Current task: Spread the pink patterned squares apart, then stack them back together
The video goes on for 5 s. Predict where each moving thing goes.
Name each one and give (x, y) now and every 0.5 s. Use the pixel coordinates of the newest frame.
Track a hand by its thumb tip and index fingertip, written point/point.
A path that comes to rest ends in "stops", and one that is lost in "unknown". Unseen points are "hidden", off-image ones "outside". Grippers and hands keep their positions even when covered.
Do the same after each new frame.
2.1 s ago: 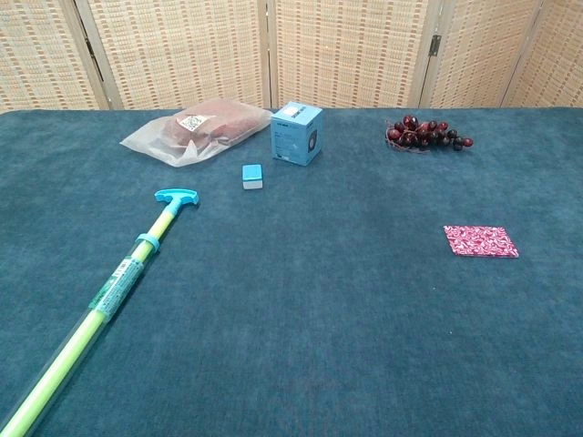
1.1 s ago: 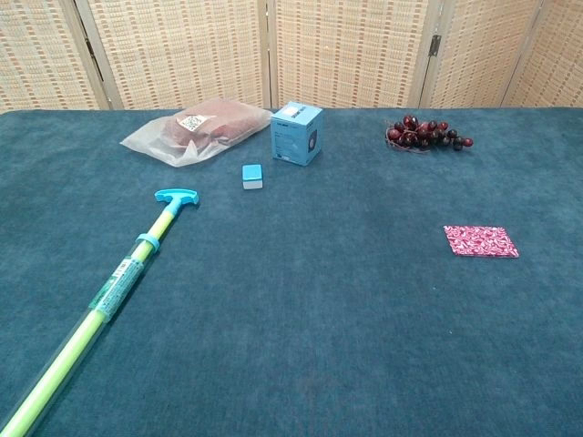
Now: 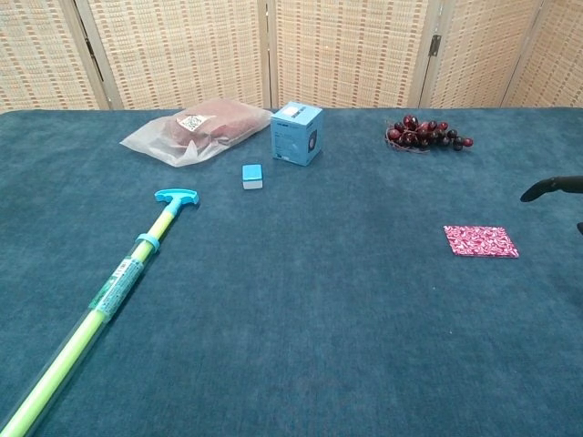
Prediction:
pink patterned card: (481, 241) (481, 241) (481, 241) (481, 243) (483, 252) (494, 271) (512, 291) stops
pink patterned card: hidden hidden hidden hidden (483, 250) (485, 258) (485, 258) (485, 258) (475, 259) (443, 270) (410, 282)
silver and black robot hand: (578, 226)/(523, 199) (534, 249)/(486, 221) (527, 277)/(479, 227) (521, 276)/(477, 234) (524, 287)/(476, 247) (542, 312)/(487, 267) (567, 336)/(504, 286) (562, 294)/(508, 249) (539, 296)/(489, 254) (502, 301)/(453, 258) (479, 309)/(428, 262)

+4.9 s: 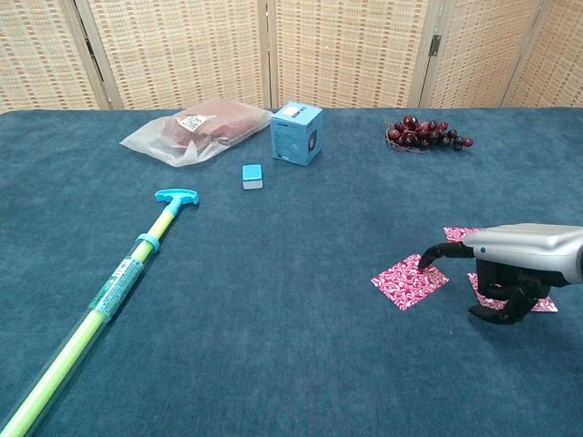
pink patterned card: (480, 242) (480, 242) (480, 242) (480, 242) (480, 242) (478, 239) (481, 241) (493, 259) (509, 286) (514, 294) (515, 295)
silver and black robot hand: (471, 310)/(421, 267) (513, 309)/(456, 244) (513, 257)/(475, 210) (498, 255)/(468, 218) (496, 257)/(469, 222) (494, 257)/(470, 224) (498, 259)/(473, 225) (513, 279)/(482, 241) (531, 305)/(496, 264) (536, 308)/(500, 269) (519, 299)/(482, 260)

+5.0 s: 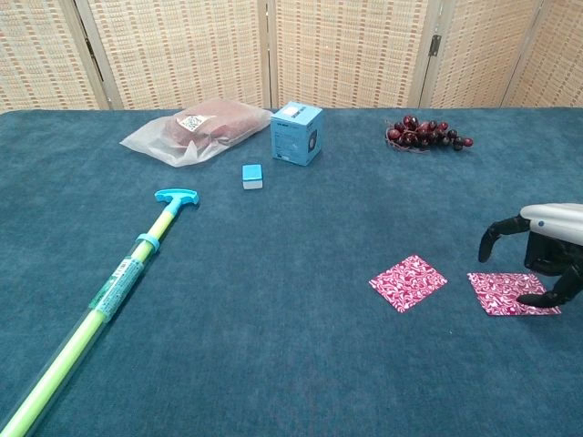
pink patterned card: (408, 283) (408, 283) (408, 283) (408, 283) (413, 277) (426, 260) (496, 268) (516, 285) (510, 290) (506, 293) (506, 293)
silver and black robot hand: (519, 299)/(482, 260) (447, 293)/(406, 260) (434, 296)/(393, 266) (432, 297)/(391, 265) (435, 290)/(398, 259) (445, 274)/(412, 243) (516, 285)/(484, 249) (533, 304)/(502, 267) (531, 309)/(496, 268) (536, 308)/(500, 264) (581, 223)/(576, 178)

